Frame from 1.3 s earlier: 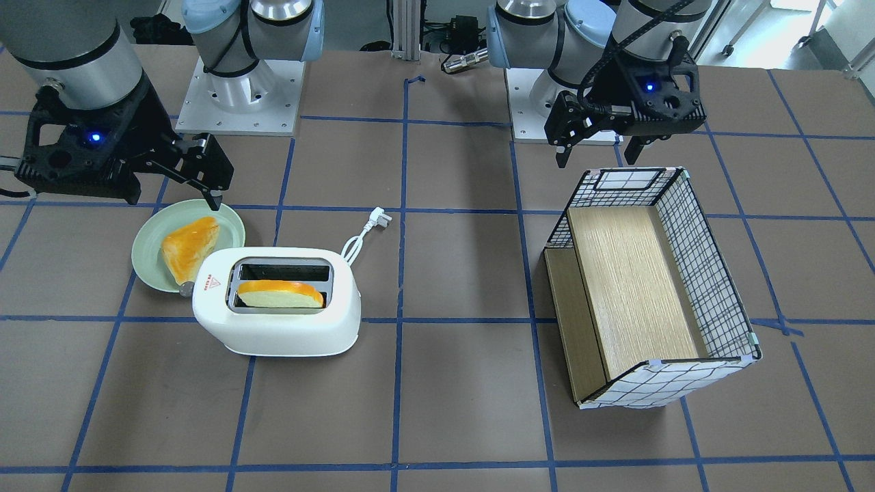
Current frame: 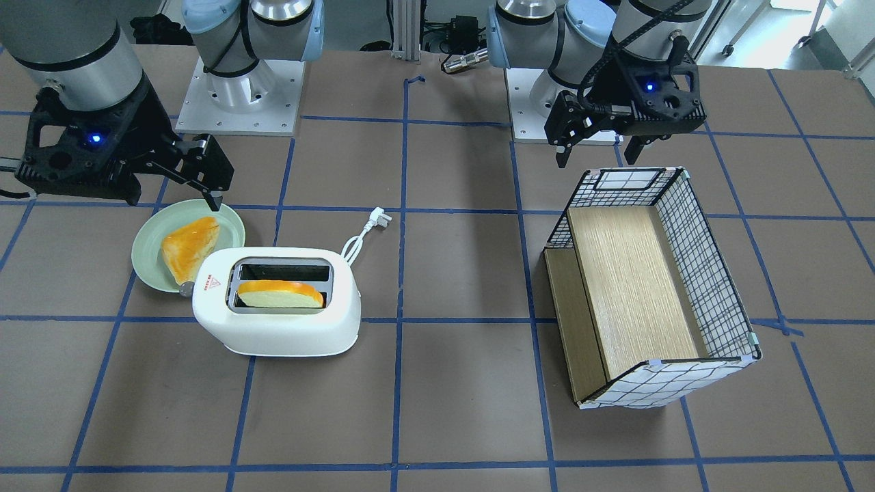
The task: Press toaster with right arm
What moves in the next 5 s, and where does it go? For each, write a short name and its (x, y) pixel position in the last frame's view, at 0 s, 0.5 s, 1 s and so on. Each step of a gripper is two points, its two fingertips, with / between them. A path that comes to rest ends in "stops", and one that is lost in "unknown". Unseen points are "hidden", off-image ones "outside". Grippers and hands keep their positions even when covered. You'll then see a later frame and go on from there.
robot's right gripper: (218, 202)/(138, 197) (216, 202)/(135, 197) (197, 207)/(122, 205) (121, 235)/(105, 237) (122, 267)/(121, 267) (139, 277)/(138, 277) (160, 273)/(159, 273) (169, 288)/(168, 288) (177, 294)/(176, 295) (180, 289)/(180, 289) (189, 282)/(189, 282)

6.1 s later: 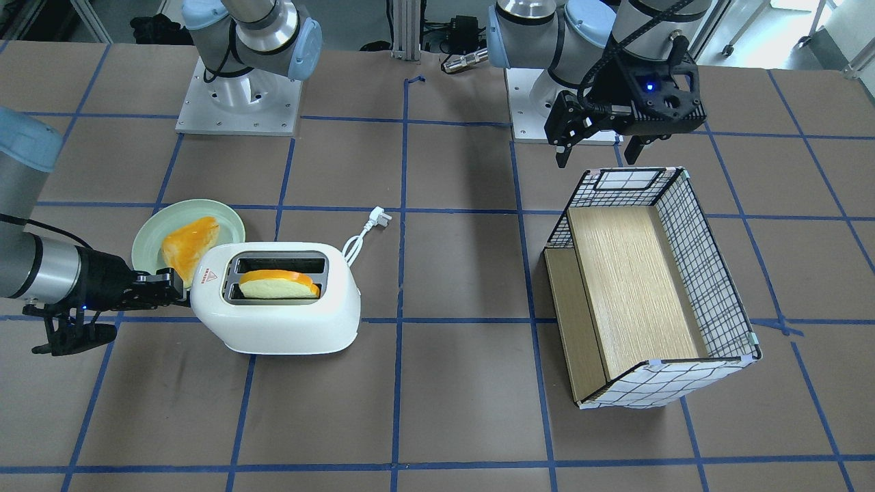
robot's right gripper: (193, 289)/(193, 289) (194, 295)/(193, 295) (193, 297)/(192, 297) (145, 292)/(144, 293) (101, 265)/(80, 268) (92, 220)/(19, 221) (134, 199)/(56, 192) (196, 196)/(117, 186) (216, 195)/(137, 183) (233, 194)/(155, 185) (235, 194)/(156, 190)

